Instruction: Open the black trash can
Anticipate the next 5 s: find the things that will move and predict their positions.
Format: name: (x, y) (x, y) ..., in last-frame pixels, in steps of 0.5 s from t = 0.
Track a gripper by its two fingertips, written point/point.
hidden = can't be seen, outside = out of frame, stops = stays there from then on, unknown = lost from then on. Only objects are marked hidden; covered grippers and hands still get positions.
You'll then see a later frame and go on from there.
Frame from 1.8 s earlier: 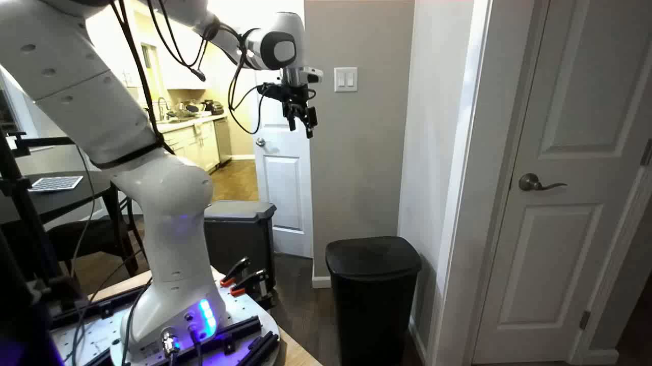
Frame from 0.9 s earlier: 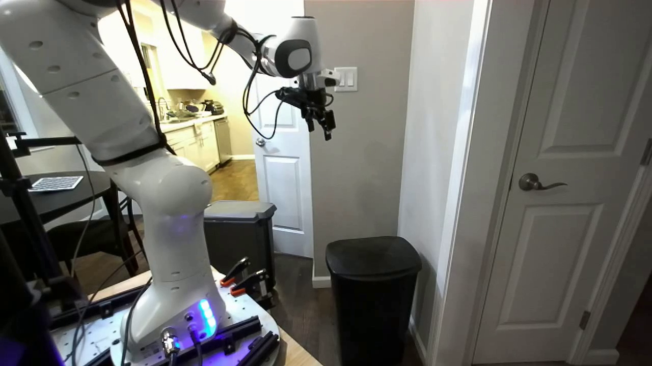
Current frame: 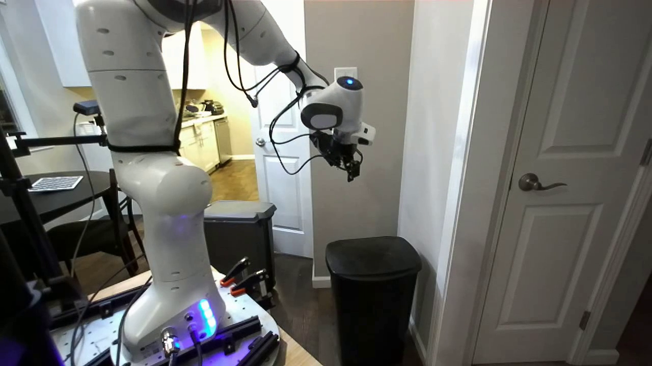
gripper: (350, 181)/(337, 165) (349, 191)/(338, 174) (349, 190)/(338, 174) (350, 191)/(339, 175) (366, 204)/(357, 185) (378, 229)/(371, 209) (387, 253)/(382, 231) (388, 257)/(383, 235) (388, 257)/(383, 235) (392, 265)/(387, 243) (391, 280)/(388, 257)

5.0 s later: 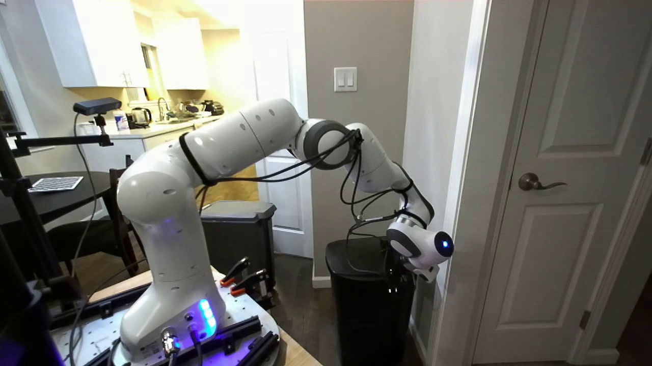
black trash can lid: (373, 256) (373, 256) (373, 256) (373, 255) (373, 254) (373, 251) (373, 246) (373, 239) (372, 232) (370, 226) (369, 221)
gripper: (391, 280)/(388, 257) (386, 286)/(384, 264) (382, 287)/(380, 264) (386, 283)/(384, 261) (389, 275)/(386, 252) (387, 270)/(385, 247) (383, 257)/(380, 235) (383, 243)/(378, 223) (378, 225)/(373, 206) (369, 216)/(365, 200) (362, 209)/(358, 196)

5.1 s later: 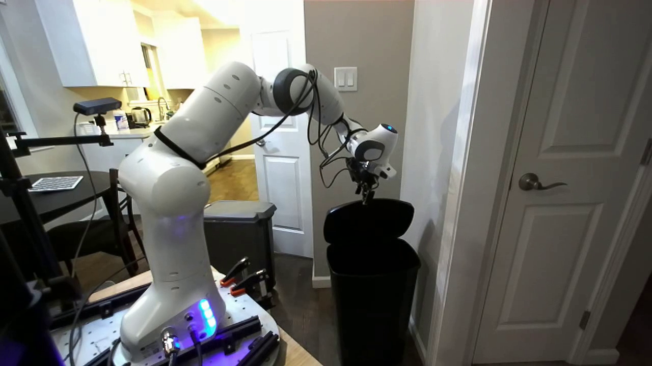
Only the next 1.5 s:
gripper: (362, 208)/(358, 196) (363, 206)/(359, 196) (354, 201)/(351, 194) (344, 193)/(341, 186)

